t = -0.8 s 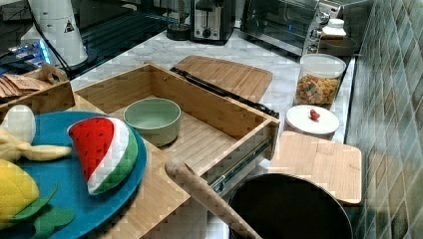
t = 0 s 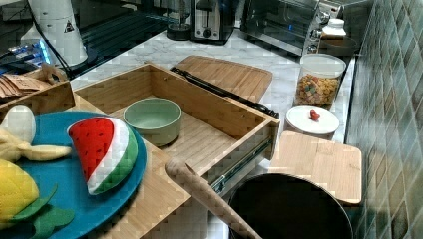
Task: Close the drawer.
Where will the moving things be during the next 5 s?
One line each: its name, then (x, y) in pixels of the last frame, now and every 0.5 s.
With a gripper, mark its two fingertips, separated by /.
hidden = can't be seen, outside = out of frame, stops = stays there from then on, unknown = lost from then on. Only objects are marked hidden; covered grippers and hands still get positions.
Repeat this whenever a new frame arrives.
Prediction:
wooden drawer with black handle: (182, 125) (182, 125) (182, 125) (182, 126) (180, 126) (179, 127) (173, 130) (165, 134) (137, 151) (111, 166) (111, 166)
green bowl: (152, 121) (152, 121) (152, 121) (152, 121) (151, 121) (150, 122) (142, 126) (133, 131) hidden hidden hidden
robot gripper: outside outside outside (227, 84)/(231, 85) (223, 89)/(228, 90) (220, 93)/(224, 95) (213, 97)/(218, 99) (207, 101)/(212, 102) (178, 118)/(183, 120) (150, 135)/(155, 137) (150, 135)/(155, 137)

